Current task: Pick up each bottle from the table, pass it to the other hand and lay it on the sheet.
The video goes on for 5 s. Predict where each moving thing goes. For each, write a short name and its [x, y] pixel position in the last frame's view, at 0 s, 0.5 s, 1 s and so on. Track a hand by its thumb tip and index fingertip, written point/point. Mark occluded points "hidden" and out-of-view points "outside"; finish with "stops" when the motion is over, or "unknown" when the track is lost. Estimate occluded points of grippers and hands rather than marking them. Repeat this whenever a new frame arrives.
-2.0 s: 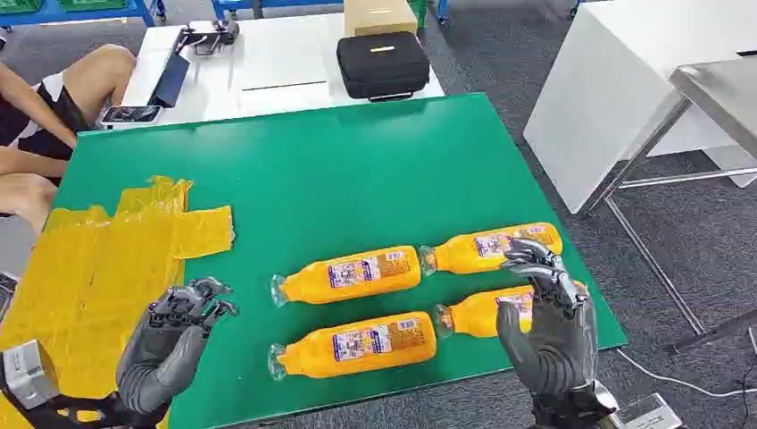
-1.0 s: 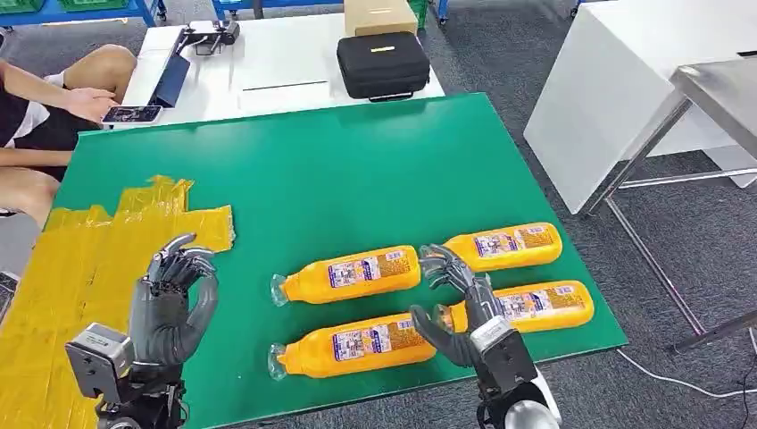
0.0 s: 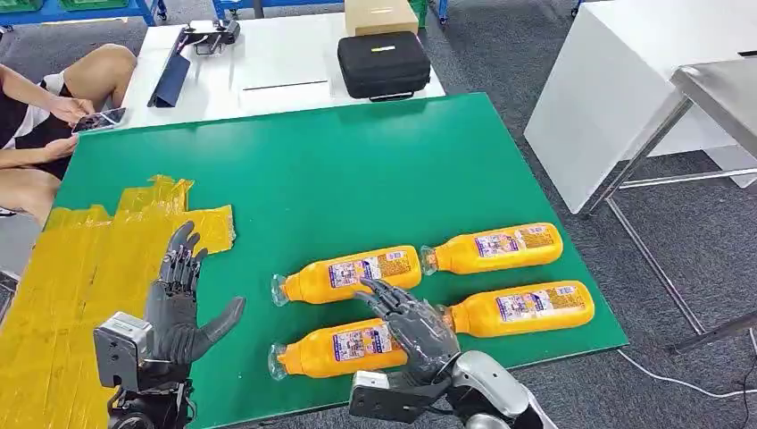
orange detergent bottle: [356, 346] [356, 346] [356, 346] [356, 346] [356, 346] [355, 337] [354, 335] [350, 326] [346, 315] [363, 270] [378, 238]
left robot hand: [242, 300]/[192, 222] [244, 299]/[194, 223] [247, 299]/[199, 224] [252, 301]/[207, 227] [257, 304]/[214, 231] [247, 299]/[201, 230] [237, 296]/[188, 231] [233, 297]/[183, 234] [230, 299]/[179, 237] [231, 300]/[189, 235] [256, 308]/[243, 215]
right robot hand: [378, 374]/[356, 294] [376, 382]/[350, 316] [386, 378]/[358, 320] [388, 375]/[365, 316] [392, 372]/[372, 310] [395, 368]/[377, 307] [395, 367]/[378, 311] [392, 363]/[378, 306] [389, 357]/[378, 298] [390, 332]/[399, 266] [387, 301]/[415, 242]
human hand on the right: [92, 107]/[85, 121] [85, 127]/[78, 140] [69, 140]/[63, 149] [60, 139]/[52, 150] [49, 139]/[38, 151] [47, 140]/[36, 153] outside outside outside outside outside

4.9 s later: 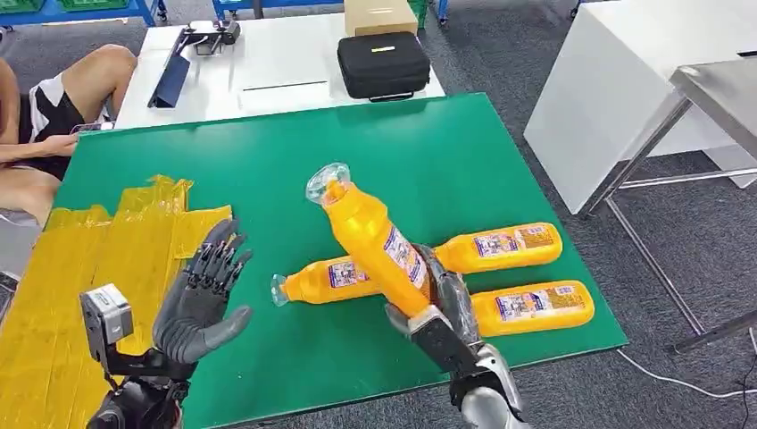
orange detergent bottle: [376, 244] [384, 211] [343, 222] [292, 249] [283, 256] [279, 258] [264, 254] [179, 225] [148, 220] [148, 237] [162, 267]
left robot hand: [250, 309]/[233, 220] [280, 305]/[282, 192] [291, 295]/[284, 188] [299, 287]/[290, 186] [299, 282]/[287, 191] [296, 278]/[287, 214] [282, 268]/[268, 210] [211, 246]/[179, 185] [183, 245]/[169, 186] [179, 261]/[184, 206] [189, 286]/[199, 237]
right robot hand: [388, 307]/[414, 247] [383, 280]/[420, 222] [355, 290]/[381, 224] [323, 312]/[332, 237] [317, 320]/[322, 247] [312, 325]/[320, 252] [315, 322]/[324, 238] [343, 296]/[382, 187] [360, 284]/[412, 169] [366, 281]/[421, 165] [362, 283]/[413, 166]

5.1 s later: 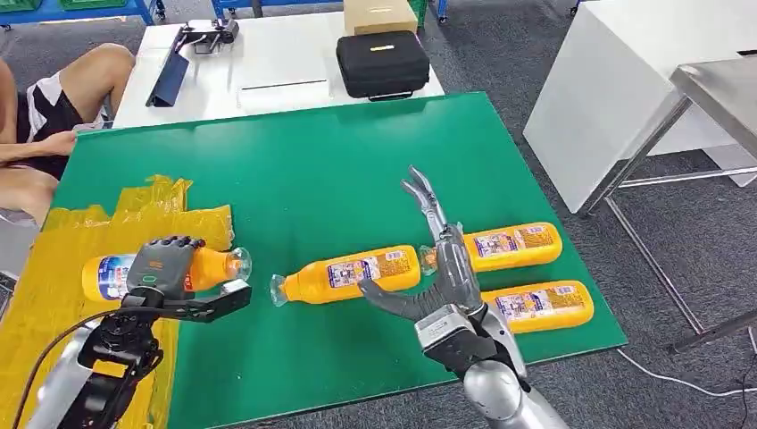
orange detergent bottle: [164, 271] [206, 243] [206, 244] [187, 282] [195, 266] [190, 275] [191, 272] [192, 271] [192, 271] [189, 269] [186, 266]
orange detergent bottle: [350, 275] [350, 275] [350, 275] [350, 275] [350, 275] [350, 275] [350, 275] [350, 275] [350, 276] [347, 251] [344, 219]
black smartphone: [91, 129] [91, 129] [91, 129] [91, 129] [91, 129] [91, 129] [91, 129] [83, 121] [100, 118] [112, 117] [121, 116]
left robot hand: [192, 289]/[201, 242] [203, 288]/[212, 228] [237, 254]/[225, 190] [223, 242]/[163, 149] [220, 242]/[157, 149] [217, 239]/[151, 148] [217, 238]/[150, 149] [216, 238]/[150, 150] [216, 239]/[151, 152] [219, 243]/[156, 157] [221, 248]/[162, 161]
right robot hand: [361, 283]/[410, 167] [361, 283]/[410, 169] [377, 281]/[410, 190] [404, 284]/[388, 210] [388, 285]/[365, 215] [381, 286]/[357, 226] [383, 290]/[363, 237] [383, 293]/[361, 247] [384, 293]/[361, 251] [377, 280]/[367, 232] [367, 263]/[373, 207]
human hand on the left: [76, 133]/[82, 141] [76, 134]/[82, 142] [77, 135]/[83, 142] [78, 134]/[83, 142] [81, 129]/[83, 140] [78, 135]/[83, 142] [79, 134]/[83, 142] [76, 126]/[85, 137] [80, 113]/[93, 127] [86, 154]/[109, 149] [92, 208]/[127, 179]

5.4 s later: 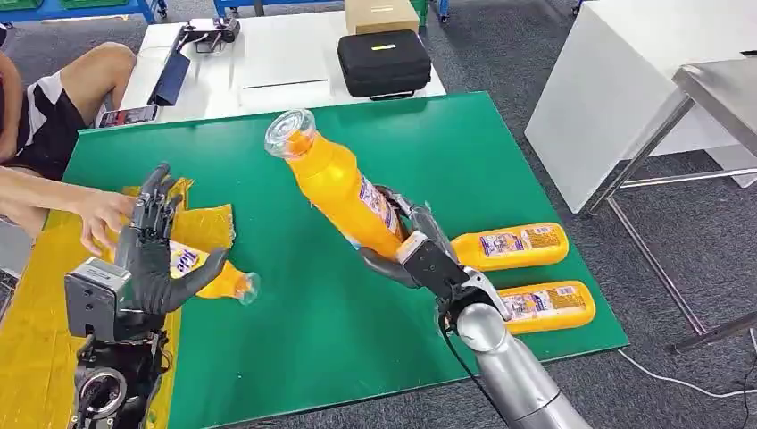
orange detergent bottle: [183, 264] [150, 170] [132, 123] [126, 115] [123, 115] stops
orange detergent bottle: [341, 193] [304, 216] [277, 235] [267, 238] [261, 238] [254, 238] [247, 237] [241, 237] [204, 234] [128, 233] [101, 265]
left robot hand: [224, 251]/[167, 165] [249, 266]/[218, 174] [262, 271]/[240, 169] [265, 268]/[247, 165] [267, 264]/[250, 162] [269, 259]/[254, 159] [277, 258]/[270, 176] [275, 256]/[264, 197] [237, 250]/[220, 194] [165, 261]/[139, 189] [144, 288]/[147, 229]
right robot hand: [360, 250]/[377, 187] [338, 271]/[341, 204] [320, 285]/[313, 217] [310, 286]/[301, 218] [301, 284]/[292, 216] [293, 282]/[282, 215] [284, 284]/[271, 212] [279, 286]/[264, 212] [301, 297]/[291, 209] [376, 280]/[377, 197] [438, 297]/[434, 219]
human hand on the left: [97, 251]/[141, 204] [86, 166]/[137, 176] [108, 137]/[149, 158] [109, 127]/[143, 148] [102, 119]/[130, 139] [96, 111]/[117, 130] [95, 109]/[115, 128] [95, 109]/[115, 128] [93, 109]/[114, 128] [95, 113]/[116, 132] [99, 122]/[119, 142]
human hand on the right: outside outside outside outside outside [92, 105]/[95, 120] [92, 105]/[95, 120] [83, 121]/[81, 134] [73, 128]/[71, 140] outside outside

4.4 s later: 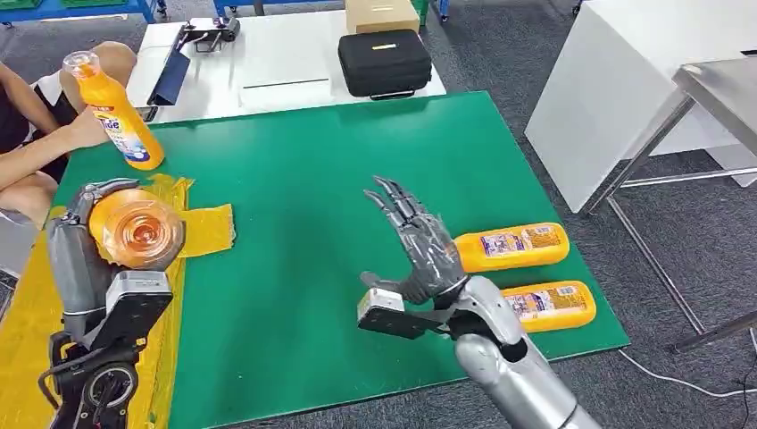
orange detergent bottle: [134, 226] [106, 259] [116, 286] [145, 297] [159, 276] [169, 258] [164, 252] [153, 241] [109, 194] [67, 139] [87, 137]
left robot hand: [169, 256]/[137, 181] [148, 283]/[145, 221] [154, 308]/[157, 247] [166, 325]/[168, 257] [175, 309]/[169, 245] [183, 296]/[169, 235] [183, 296]/[171, 235] [185, 295]/[175, 234] [192, 291]/[183, 235] [200, 290]/[189, 236] [204, 287]/[194, 233]
right robot hand: [363, 276]/[365, 192] [425, 294]/[423, 215] [444, 318]/[433, 239] [454, 335]/[434, 260] [491, 345]/[478, 271] [523, 352]/[515, 280] [535, 351]/[526, 284] [544, 348]/[535, 286] [539, 339]/[532, 280] [536, 336]/[526, 276] [540, 341]/[529, 289]
human hand on the left: [95, 111]/[115, 130] [99, 120]/[119, 140] [99, 121]/[118, 141] [98, 118]/[117, 139] [84, 130]/[105, 149] [76, 151]/[101, 161] [92, 204]/[125, 179] [102, 243]/[132, 193] [85, 213]/[104, 186] [68, 172]/[119, 177] [80, 156]/[119, 183]

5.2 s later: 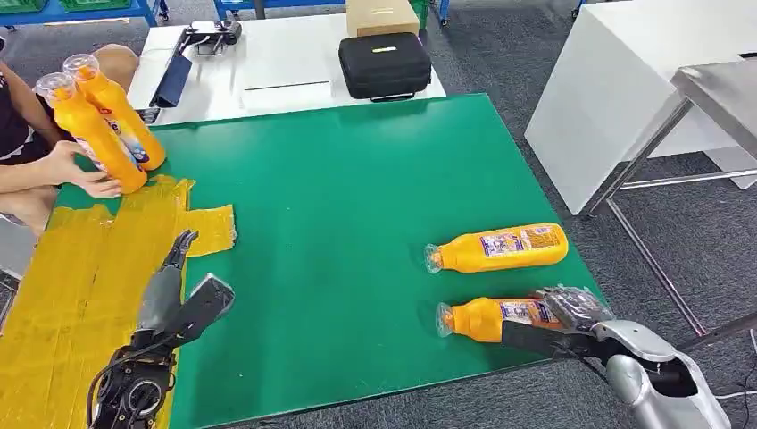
orange detergent bottle: [518, 320] [506, 302] [494, 284] [483, 267] [492, 233] [421, 185] [349, 203] [284, 230] [250, 243] [240, 242] [199, 226]
left robot hand: [206, 286]/[196, 232] [209, 286]/[197, 233] [212, 287]/[197, 235] [215, 288]/[198, 236] [239, 293]/[198, 232] [272, 276]/[259, 185] [281, 283]/[268, 185] [286, 280]/[271, 176] [284, 271]/[269, 172] [280, 266]/[266, 197] [242, 243]/[217, 188]
right robot hand: [542, 342]/[530, 294] [531, 329]/[520, 276] [520, 316]/[510, 258] [509, 303]/[500, 241] [499, 270]/[524, 214] [414, 228]/[453, 174] [357, 246]/[377, 184] [309, 272]/[312, 204] [287, 288]/[281, 218] [279, 289]/[273, 219] [313, 266]/[325, 178]
human hand on the left: [85, 149]/[119, 186] [82, 145]/[110, 173] [79, 140]/[100, 159] [76, 135]/[90, 146] [74, 135]/[89, 145] stops

